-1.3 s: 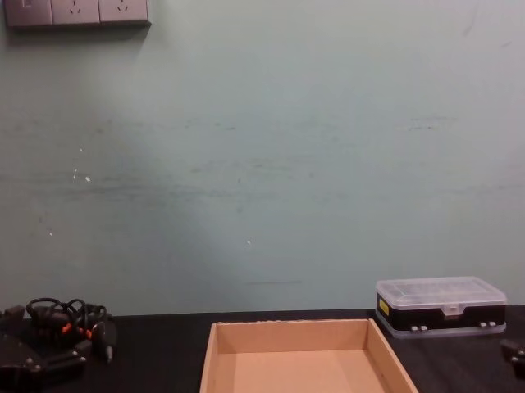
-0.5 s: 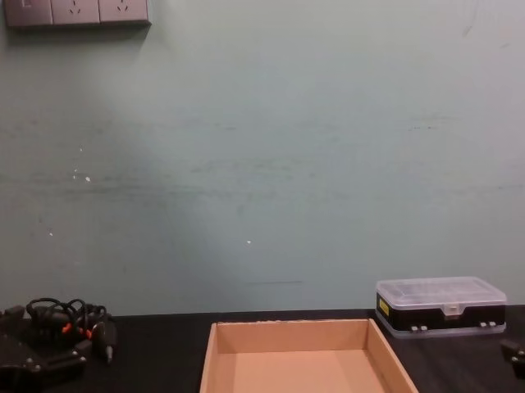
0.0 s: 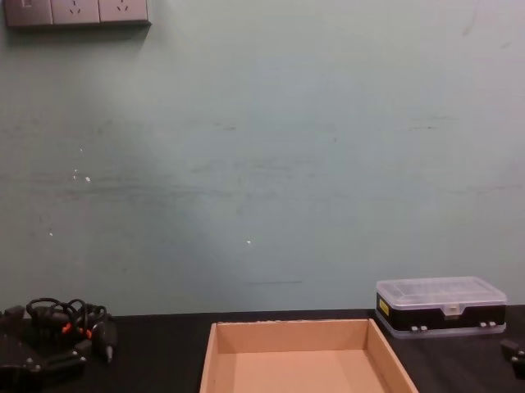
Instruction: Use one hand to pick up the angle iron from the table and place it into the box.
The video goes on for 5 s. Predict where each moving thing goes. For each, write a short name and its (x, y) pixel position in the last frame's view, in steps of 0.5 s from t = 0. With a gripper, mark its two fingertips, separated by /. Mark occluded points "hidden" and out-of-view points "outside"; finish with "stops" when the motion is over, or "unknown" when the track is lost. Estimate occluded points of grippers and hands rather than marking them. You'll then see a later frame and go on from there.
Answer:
robot's right gripper: (509, 350)/outside (509, 350)/outside (509, 350)/outside (493, 338)/outside (493, 371)/outside outside outside outside outside outside outside

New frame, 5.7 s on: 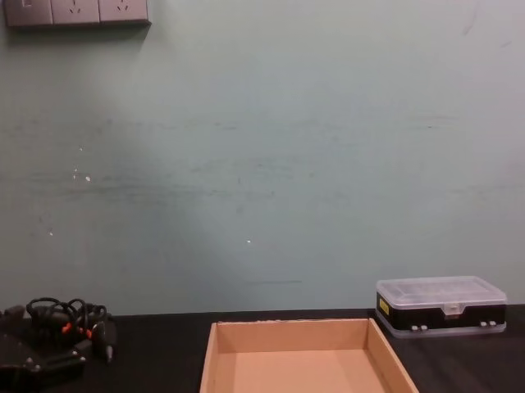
silver angle bracket: hidden (447, 378) (380, 341) (347, 337) (344, 354) (342, 363) (341, 368) stops
robot's right gripper: outside (421, 357)/(428, 333) (342, 310)/(356, 298) (325, 338)/(339, 326) (323, 357)/(337, 345) (319, 359)/(340, 341) (315, 364)/(346, 336) (316, 351)/(348, 324) (336, 343)/(366, 310) (373, 380)/(398, 328) outside

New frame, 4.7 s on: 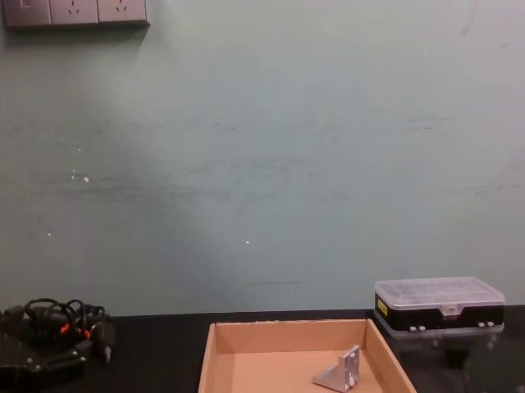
robot's right gripper: outside/(404, 357) outside outside outside outside outside outside outside outside (318, 373)/(334, 348) (273, 353)/(291, 333)

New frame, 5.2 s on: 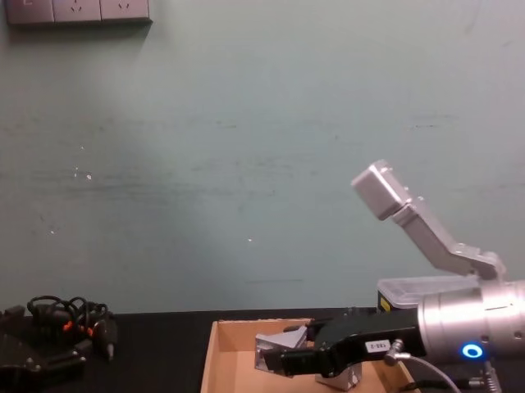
silver angle bracket: (281, 351) (284, 363) (286, 374) (288, 386) stops
robot's right gripper: (269, 359)/(287, 338) (274, 378)/(293, 359) (272, 379)/(294, 357) (267, 385)/(301, 351) (265, 368)/(300, 335) (284, 374)/(317, 331) outside/(353, 374) outside outside outside outside

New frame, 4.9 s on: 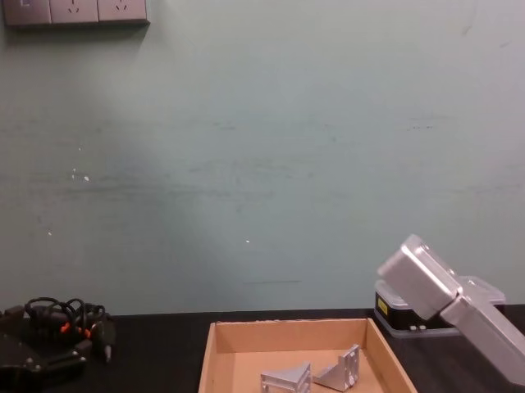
silver angle bracket: hidden hidden hidden hidden hidden hidden hidden (315, 312) (308, 324) (302, 336) (283, 375)
robot's right gripper: outside outside outside outside outside (291, 325)/(310, 300) (315, 313)/(334, 292) (306, 320)/(325, 303) (299, 334)/(318, 318) (298, 335)/(318, 318) (291, 341)/(326, 311)

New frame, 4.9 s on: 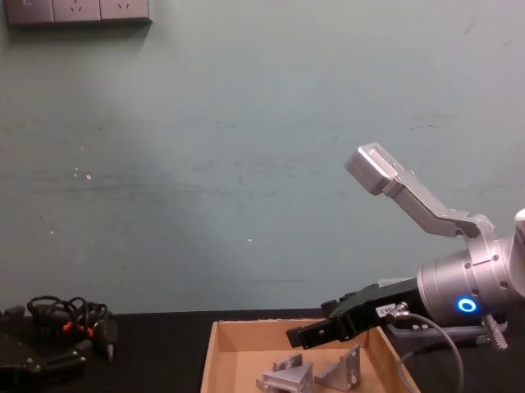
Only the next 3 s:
robot's right gripper: (292, 340)/(324, 312) (291, 340)/(326, 311) (300, 314)/(336, 283) (331, 311)/(375, 277) (364, 334)/(414, 297) (366, 343)/(417, 304) (366, 341)/(417, 303)

